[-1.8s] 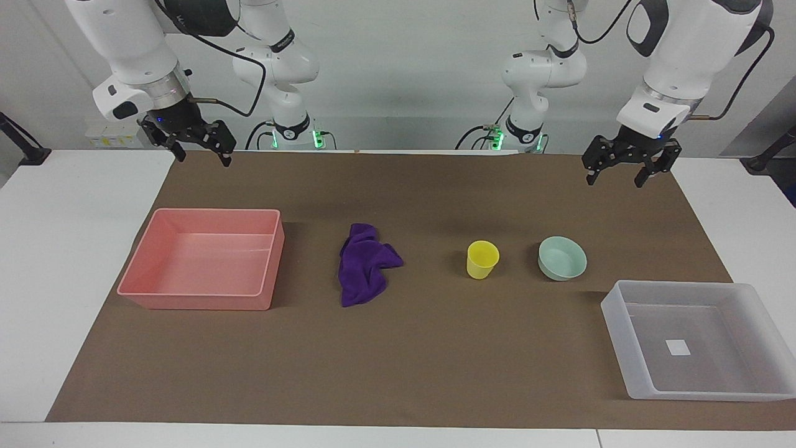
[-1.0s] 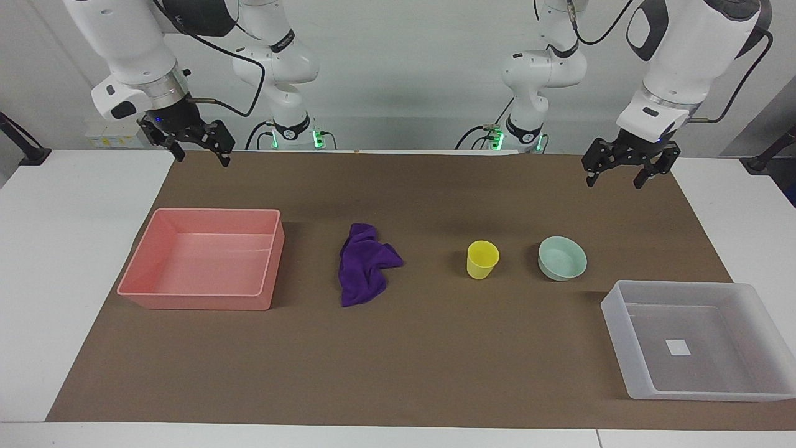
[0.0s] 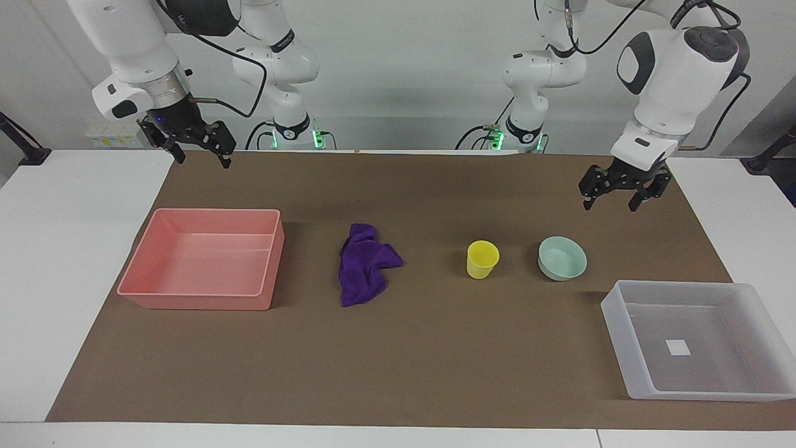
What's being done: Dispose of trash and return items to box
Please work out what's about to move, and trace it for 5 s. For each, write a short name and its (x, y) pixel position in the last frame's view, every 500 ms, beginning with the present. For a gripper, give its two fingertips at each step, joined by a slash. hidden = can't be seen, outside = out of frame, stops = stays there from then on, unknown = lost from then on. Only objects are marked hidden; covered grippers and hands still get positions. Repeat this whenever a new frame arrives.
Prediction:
purple cloth: (364, 265) (364, 265) (364, 265) (364, 265) (364, 265) (364, 265) (364, 265) (365, 266) (362, 266) (334, 253) (289, 228)
mint green bowl: (562, 259) (562, 259) (562, 259) (560, 260) (578, 257) (620, 272) (665, 313) (689, 341) stops
robot's left gripper: (582, 223)/(622, 224) (577, 254)/(613, 255) (567, 266)/(600, 266) (568, 270)/(580, 270) (591, 262)/(593, 262) (636, 273)/(638, 273) (695, 324)/(697, 324) (708, 347)/(709, 347) (707, 347)/(708, 346) (700, 347)/(716, 344) (689, 313)/(727, 310)
robot's right gripper: (183, 160)/(226, 165) (183, 160)/(225, 165) (183, 160)/(225, 165) (199, 182)/(241, 186) (279, 240)/(318, 242) (328, 269)/(363, 270) (337, 272)/(370, 272) (344, 274)/(372, 273) (352, 268)/(354, 268) (328, 244)/(330, 244) (285, 207)/(288, 207)

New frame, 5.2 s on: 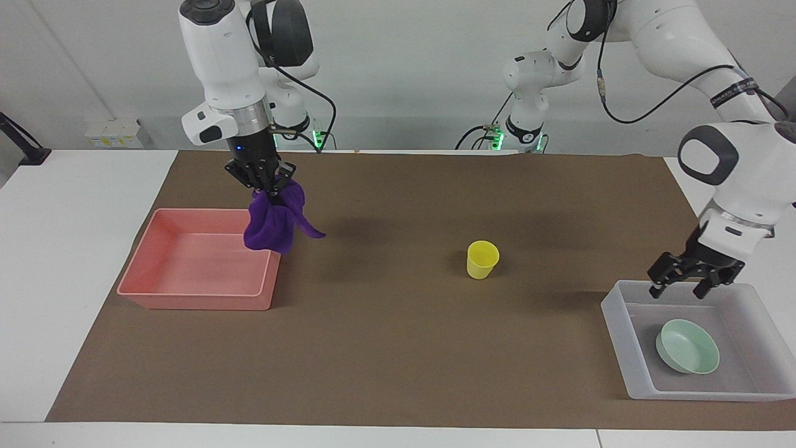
purple cloth: (275, 219) (215, 219) (185, 237) (207, 257) (224, 264) stops
yellow cup: (483, 259) (483, 259) (483, 259) (483, 259) (486, 259) (516, 265) (613, 276) (667, 289) (704, 298) (699, 316) (693, 326)
robot's left gripper: (660, 296)/(700, 296) (572, 269)/(612, 272) (506, 258)/(542, 261) (484, 257)/(518, 262) (495, 263)/(501, 264) (530, 266)/(531, 267) (629, 272)/(630, 272) (686, 284)/(687, 284) (721, 293)/(722, 292) (711, 316)/(711, 316) (707, 323)/(708, 323)
robot's right gripper: (271, 202)/(274, 203) (198, 201)/(201, 201) (178, 226)/(180, 226) (200, 246)/(202, 246) (203, 256)/(220, 259) (178, 240)/(215, 245) (193, 217)/(231, 223) (188, 179)/(229, 186) (175, 159)/(217, 165) stops

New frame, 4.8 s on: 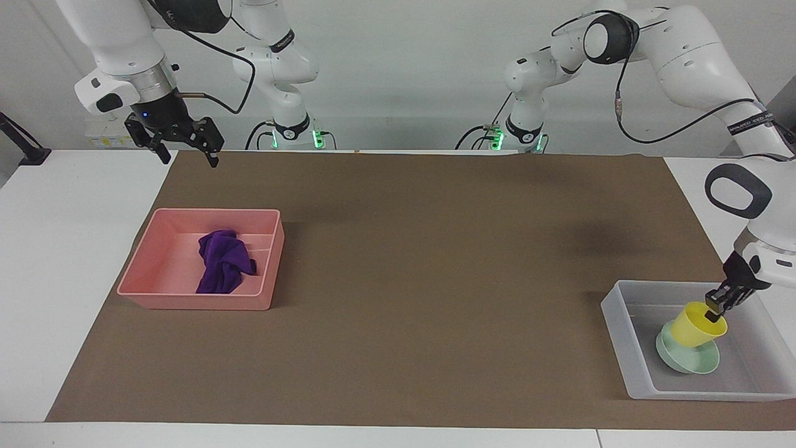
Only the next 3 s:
robot's left gripper: (713, 319)/(714, 319) (702, 323)/(702, 323) (702, 323)/(715, 317) (682, 279)/(721, 275) (605, 219)/(652, 224) (600, 185)/(646, 191) (606, 176)/(653, 181)

